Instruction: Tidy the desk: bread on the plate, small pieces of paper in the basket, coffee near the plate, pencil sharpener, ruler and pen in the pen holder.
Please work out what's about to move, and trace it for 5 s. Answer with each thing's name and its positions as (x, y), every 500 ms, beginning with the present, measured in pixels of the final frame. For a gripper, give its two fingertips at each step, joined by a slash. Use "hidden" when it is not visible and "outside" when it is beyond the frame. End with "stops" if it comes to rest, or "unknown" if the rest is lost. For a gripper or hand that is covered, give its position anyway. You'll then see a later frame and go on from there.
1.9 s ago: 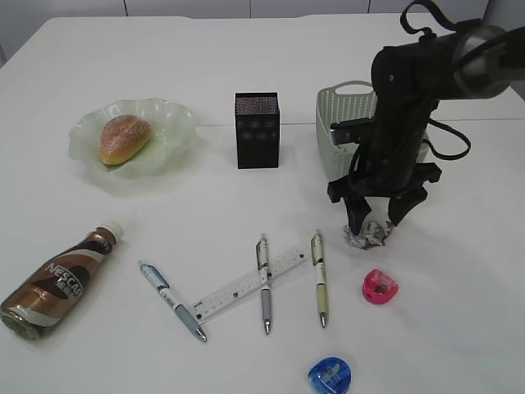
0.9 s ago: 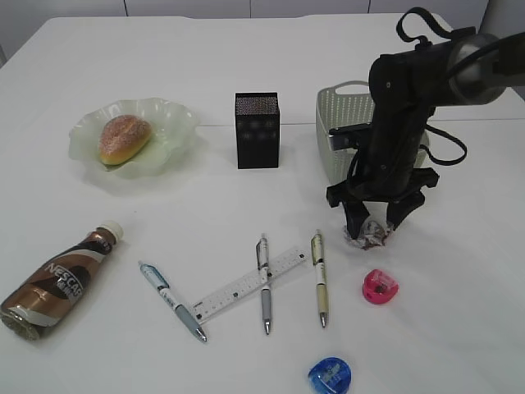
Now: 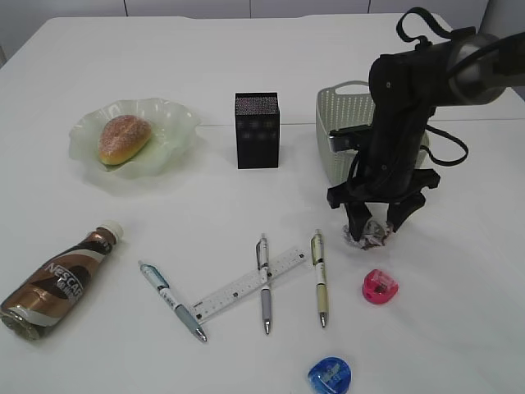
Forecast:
crumpled paper ball: (367, 235) (366, 234) (365, 234) (365, 230) (363, 207) (360, 148) (358, 76) hidden hidden hidden hidden
robot's right gripper: (361, 235)/(394, 228) (359, 243)/(393, 236) (366, 241)/(386, 237) (375, 241)/(381, 240) (378, 225)/(382, 224) (363, 141)/(367, 141) (380, 84)/(384, 84) (395, 104)/(400, 103) (374, 100)/(408, 99) (376, 88)/(411, 87) (375, 8)/(414, 15)

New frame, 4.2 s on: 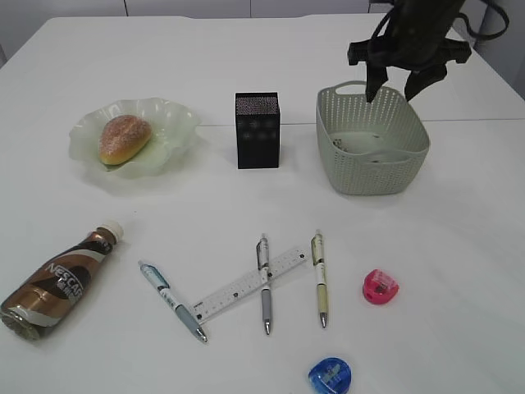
robot's left gripper: outside outside outside outside outside outside outside outside outside outside/(36, 231) (13, 227)/(56, 235)
robot's right gripper: (376, 97)/(411, 95) (370, 63)/(406, 66) outside outside (393, 11)/(436, 23) (424, 22)/(468, 26) (469, 100)/(515, 97) (517, 208)/outside (518, 217)/outside (512, 209)/outside (504, 196)/outside

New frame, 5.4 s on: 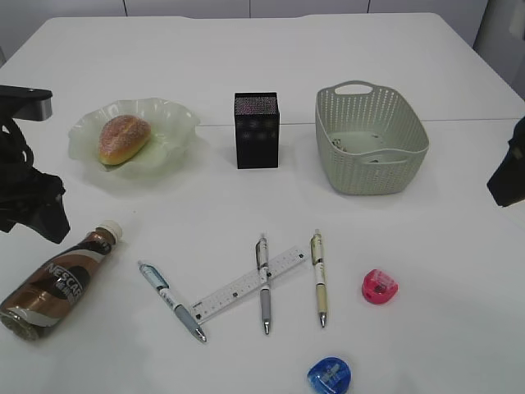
brown Nescafe coffee bottle: (61, 282) (61, 282) (61, 282) (61, 282) (61, 282) (61, 282) (61, 282) (61, 282) (60, 282) (56, 283) (72, 259)
robot's left gripper: (14, 225)/(57, 233) (15, 225)/(58, 233) (24, 224)/(67, 229) (25, 225)/(69, 230) (26, 220)/(73, 225) (48, 216)/(92, 222) (60, 228)/(101, 237) (60, 251)/(100, 261) (68, 267)/(106, 277) (73, 268)/(90, 274) (87, 240)/(103, 244)
robot's right gripper: (504, 195)/outside (504, 196)/outside (504, 196)/outside (505, 195)/outside (507, 199)/outside (507, 199)/outside (508, 199)/outside (515, 199)/outside (517, 199)/outside (523, 198)/outside (523, 198)/outside

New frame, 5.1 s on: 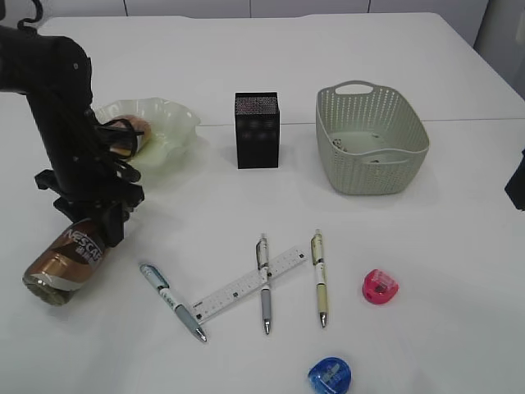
brown Nescafe coffee bottle: (77, 251) (21, 260) (1, 213) (19, 158) (57, 163) (71, 165) (79, 172) (87, 181) (95, 189) stops
robot's left gripper: (95, 236)/(111, 239) (35, 249)/(53, 253) outside/(7, 189) (1, 121)/(22, 120) (59, 145)/(78, 145) (62, 142)/(81, 142) (72, 162)/(90, 163) (73, 164)/(92, 164) (81, 165)/(108, 165) (84, 167)/(118, 168) (76, 141)/(112, 147)
robot's right gripper: (523, 198)/outside (523, 199)/outside (523, 201)/outside outside outside outside stops

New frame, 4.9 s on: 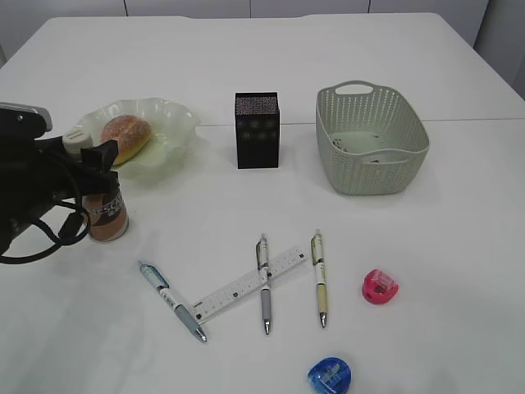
robot's left gripper: (77, 143)/(113, 147) (60, 118)/(98, 124) (12, 113)/(55, 119) outside outside stops
robot's right gripper: outside outside outside (514, 219)/outside (456, 252)/(505, 247) (401, 255)/(438, 239) (373, 258)/(403, 239) (369, 284)/(397, 265) (368, 289)/(398, 269) (369, 293)/(397, 273) (366, 298)/(394, 277)

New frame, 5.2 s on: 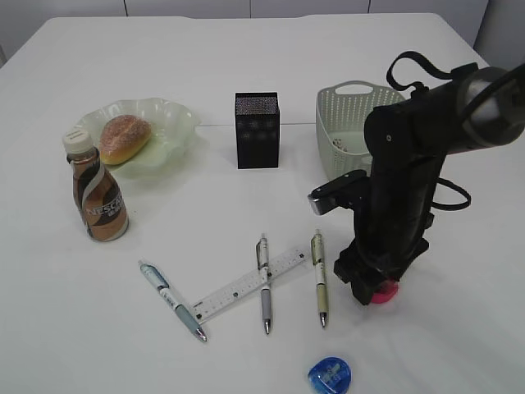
pink pencil sharpener: (380, 286) (380, 286) (382, 289) (375, 245) (367, 202) (360, 159) (329, 77) hidden hidden hidden hidden
robot's right gripper: (365, 299)/(394, 278) (368, 303)/(396, 282) (371, 300)/(391, 286) (373, 289)/(395, 277) (342, 268)/(367, 262) (341, 166)/(368, 161) (313, 88)/(339, 82) (294, 40)/(320, 35) (274, 49)/(297, 44) (256, 73)/(278, 67) (253, 82)/(274, 76)

